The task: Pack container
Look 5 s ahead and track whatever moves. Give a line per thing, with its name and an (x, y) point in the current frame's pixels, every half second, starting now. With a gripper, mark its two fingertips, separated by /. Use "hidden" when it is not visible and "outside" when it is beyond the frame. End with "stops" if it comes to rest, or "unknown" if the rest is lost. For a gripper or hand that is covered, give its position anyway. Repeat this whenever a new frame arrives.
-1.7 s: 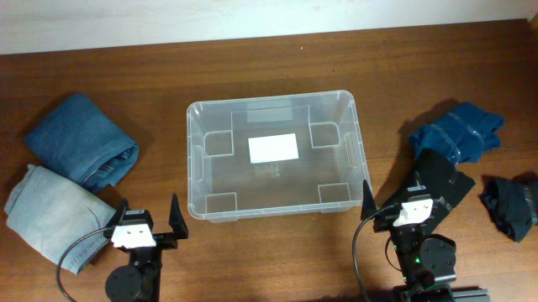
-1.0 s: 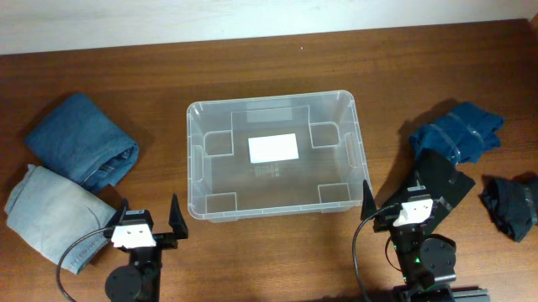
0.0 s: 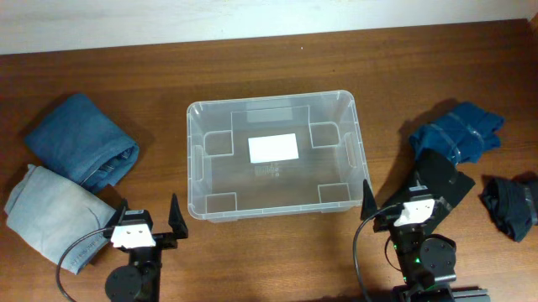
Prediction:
black taped folded garment: (427, 194) (427, 194) (427, 194) (427, 194) (427, 159) (364, 135) (258, 145) (238, 168) stops
blue taped clothing bundle: (456, 135) (456, 135) (456, 135) (456, 135) (456, 135) (456, 136) (456, 138) (456, 138) (456, 138) (455, 138) (402, 137)
left gripper: (124, 198)/(175, 194) (111, 161)/(163, 163) (105, 144)/(157, 147) (104, 141)/(156, 140) (104, 141)/(156, 140) (93, 151)/(141, 146) (74, 167)/(118, 156) stops
right gripper: (365, 180)/(417, 172) (379, 167)/(428, 163) (405, 172)/(435, 175) (437, 190)/(440, 201) (438, 163)/(440, 173) (377, 138)/(378, 147) (266, 132)/(268, 143) (314, 135)/(319, 155) (460, 120)/(469, 151) (456, 141)/(460, 158) (405, 144)/(408, 152)

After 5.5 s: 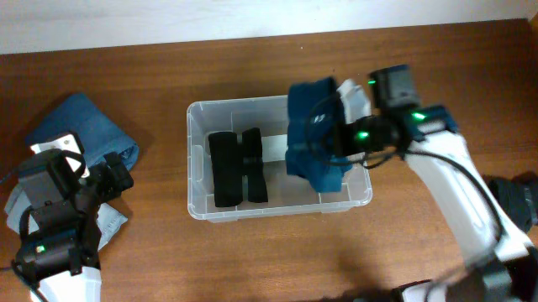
blue taped clothing bundle: (318, 136) (317, 148) (317, 158) (317, 158) (317, 158) (317, 158) (317, 158) (317, 158) (318, 158) (322, 158) (324, 158)
dark grey taped clothing bundle: (514, 206) (514, 206) (514, 206) (514, 206) (506, 194) (441, 157) (314, 102) (276, 148) (278, 152) stops
left gripper: (71, 169)/(114, 156) (71, 169)/(114, 156) (71, 169)/(114, 156) (71, 169)/(114, 156) (71, 169)/(114, 156) (71, 169)/(114, 156) (71, 169)/(114, 156) (71, 169)/(114, 156) (71, 169)/(114, 156) (70, 170)/(113, 157) (53, 181)/(94, 173)
right gripper: (324, 138)/(325, 146) (404, 121)/(417, 135) (479, 127)/(498, 148) (513, 192)/(519, 214) (507, 195)/(509, 204) (448, 165)/(449, 174) (320, 116)/(322, 125) (268, 147)/(272, 156) (261, 144)/(275, 161) (262, 149)/(274, 164) (281, 119)/(293, 141)

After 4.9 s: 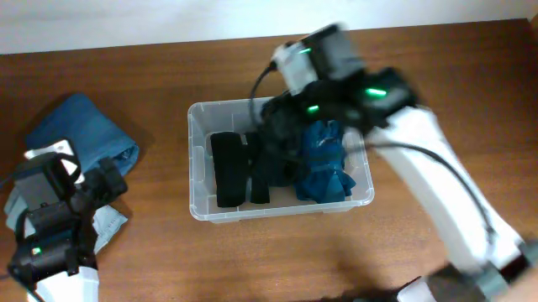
folded light blue jeans: (63, 218) (63, 218) (64, 217) (77, 206) (135, 167) (193, 128) (256, 105) (320, 140) (315, 151) stops
folded dark blue jeans: (82, 143) (82, 143) (82, 143) (83, 142) (87, 140) (91, 138) stops
left gripper: (66, 174)/(108, 160) (21, 205)/(52, 216) (47, 221)/(64, 228) (73, 213)/(70, 221) (129, 174)/(125, 183) (185, 135)/(181, 145) (247, 110)/(243, 120) (316, 135)/(315, 147) (290, 128)/(296, 154) (169, 94)/(181, 122) (87, 139)/(72, 175)
right gripper: (266, 122)/(279, 144) (328, 108)/(333, 130) (327, 108)/(332, 131) (334, 106)/(338, 129) (370, 96)/(371, 122) (407, 85)/(403, 115) (435, 77)/(429, 109) stops

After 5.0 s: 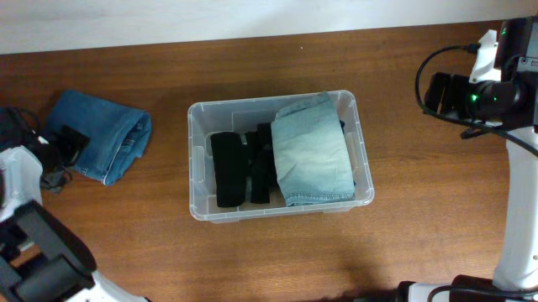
folded dark blue jeans: (94, 136) (96, 135) (97, 111) (181, 119) (253, 148) (251, 156) (248, 163) stops
left gripper: (86, 138)/(71, 175) (92, 147)/(84, 165) (96, 126)/(94, 137) (179, 123)/(176, 134) (249, 137)/(246, 146) (255, 131)/(252, 143) (261, 126)/(257, 139) (212, 109)/(230, 115) (153, 91)/(196, 87) (145, 90)/(189, 86) (94, 88)/(140, 79)
right gripper: (435, 77)/(428, 109) (434, 77)/(427, 109) (433, 78)/(426, 110) (432, 78)/(425, 110) (431, 79)/(424, 111) (430, 79)/(422, 111) (428, 80)/(421, 111) (379, 105)/(379, 124) (321, 131)/(331, 137) (328, 103)/(339, 115) (405, 59)/(403, 91)

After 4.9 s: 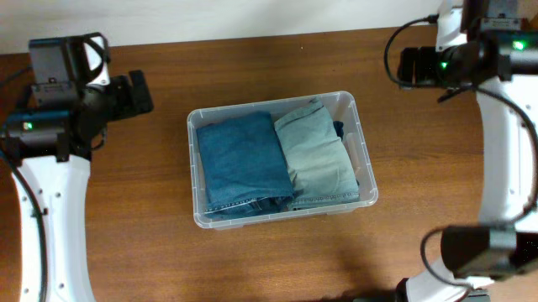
left gripper: (96, 84)/(141, 75) (80, 117)/(131, 108) (112, 193)/(160, 186) (126, 223)/(170, 218) (128, 230)/(171, 225) (128, 230)/(171, 225) (128, 230)/(171, 225) (125, 213)/(175, 209) (126, 198)/(177, 197) (127, 195)/(179, 195) (134, 193)/(185, 197)
right gripper: (404, 53)/(402, 84) (413, 101)/(412, 134) (408, 163)/(408, 198) (400, 179)/(433, 185) (385, 180)/(436, 171) (367, 180)/(419, 169) stops

